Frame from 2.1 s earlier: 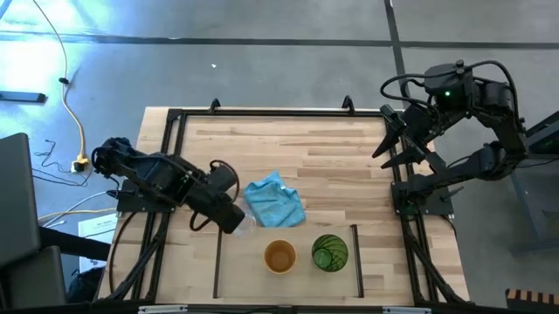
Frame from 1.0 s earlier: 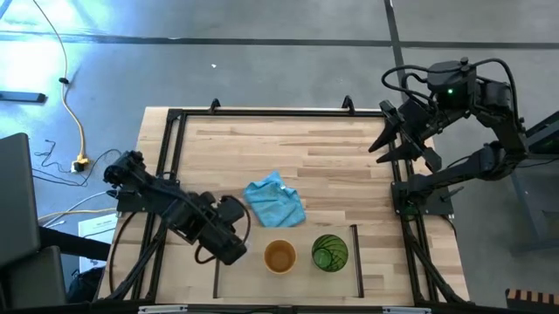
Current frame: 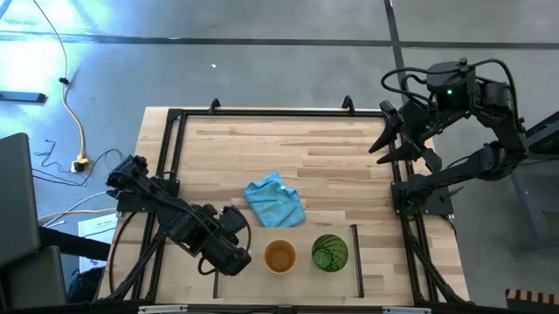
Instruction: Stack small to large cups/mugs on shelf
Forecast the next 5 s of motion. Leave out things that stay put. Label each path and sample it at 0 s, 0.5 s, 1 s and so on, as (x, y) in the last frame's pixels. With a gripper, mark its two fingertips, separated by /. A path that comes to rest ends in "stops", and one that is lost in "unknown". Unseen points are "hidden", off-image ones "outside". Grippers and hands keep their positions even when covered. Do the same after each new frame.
robot's left gripper: (235, 241)/(235, 241) (235, 244)/(235, 244) (234, 243)/(234, 243) (233, 245)/(233, 245) (233, 243)/(233, 243) (233, 246)/(233, 246) (232, 245)/(234, 248) (236, 243)/(239, 246) (245, 224)/(248, 230) (221, 158)/(225, 166) (187, 119)/(191, 126)
robot's right gripper: (377, 162)/(370, 153) (378, 163)/(371, 154) (378, 163)/(371, 154) (378, 163)/(371, 154) (378, 163)/(371, 154) (378, 163)/(371, 154) (378, 163)/(371, 154) (378, 163)/(371, 154) (378, 163)/(371, 154) (400, 159)/(392, 148) (428, 141)/(423, 128)

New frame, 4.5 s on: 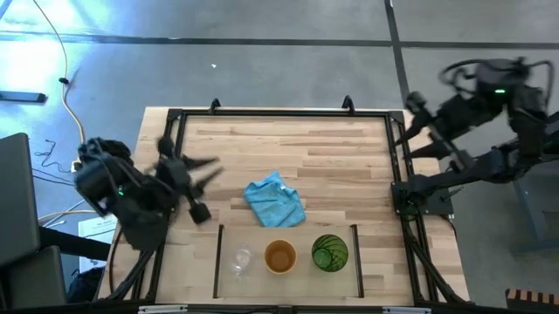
robot's left gripper: (221, 158)/(225, 166) (187, 119)/(191, 126) (178, 130)/(181, 136) (180, 163)/(180, 169) (175, 179)/(175, 186) (175, 196)/(173, 202) (150, 226)/(144, 234) (137, 225)/(129, 232) (122, 232)/(113, 236) (156, 250)/(147, 255) (190, 234)/(183, 239)
robot's right gripper: (400, 159)/(392, 148) (428, 141)/(423, 128) (439, 135)/(436, 123) (398, 137)/(396, 126) (393, 131)/(391, 121) (390, 133)/(388, 124) (389, 135)/(387, 126) (388, 135)/(386, 126) (384, 134)/(382, 124) (371, 134)/(369, 124) (377, 135)/(375, 126)

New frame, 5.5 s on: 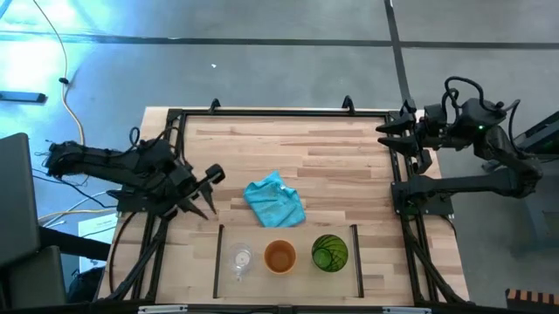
robot's left gripper: (216, 213)/(210, 218) (214, 197)/(209, 203) (197, 184)/(193, 190) (190, 178)/(187, 185) (197, 176)/(195, 182) (205, 176)/(203, 182) (210, 176)/(208, 181) (212, 179)/(210, 185) (216, 181)/(214, 186) (221, 184)/(219, 189) (221, 182)/(220, 187)

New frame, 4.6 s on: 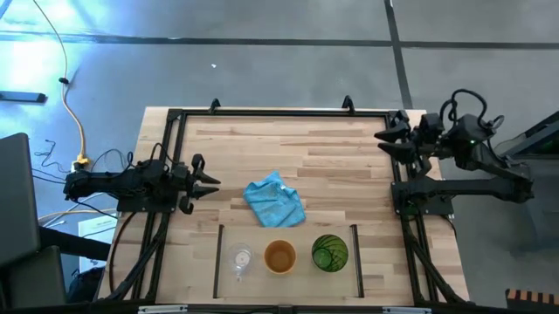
robot's right gripper: (377, 144)/(373, 136) (374, 147)/(371, 139) (374, 147)/(371, 139) (375, 148)/(371, 140) (374, 148)/(371, 140) (375, 148)/(371, 140) (370, 153)/(367, 145) (371, 162)/(369, 153) (387, 154)/(387, 145) (374, 143)/(378, 135) (370, 152)/(372, 145)

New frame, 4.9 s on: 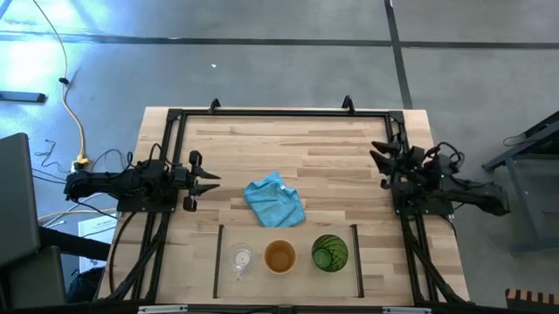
robot's right gripper: (370, 150)/(372, 143) (366, 164)/(365, 156) (360, 169)/(360, 160) (363, 164)/(364, 156) (364, 168)/(364, 159) (357, 179)/(356, 171) (359, 177)/(358, 169) (354, 181)/(353, 173) (351, 181)/(351, 174) stops

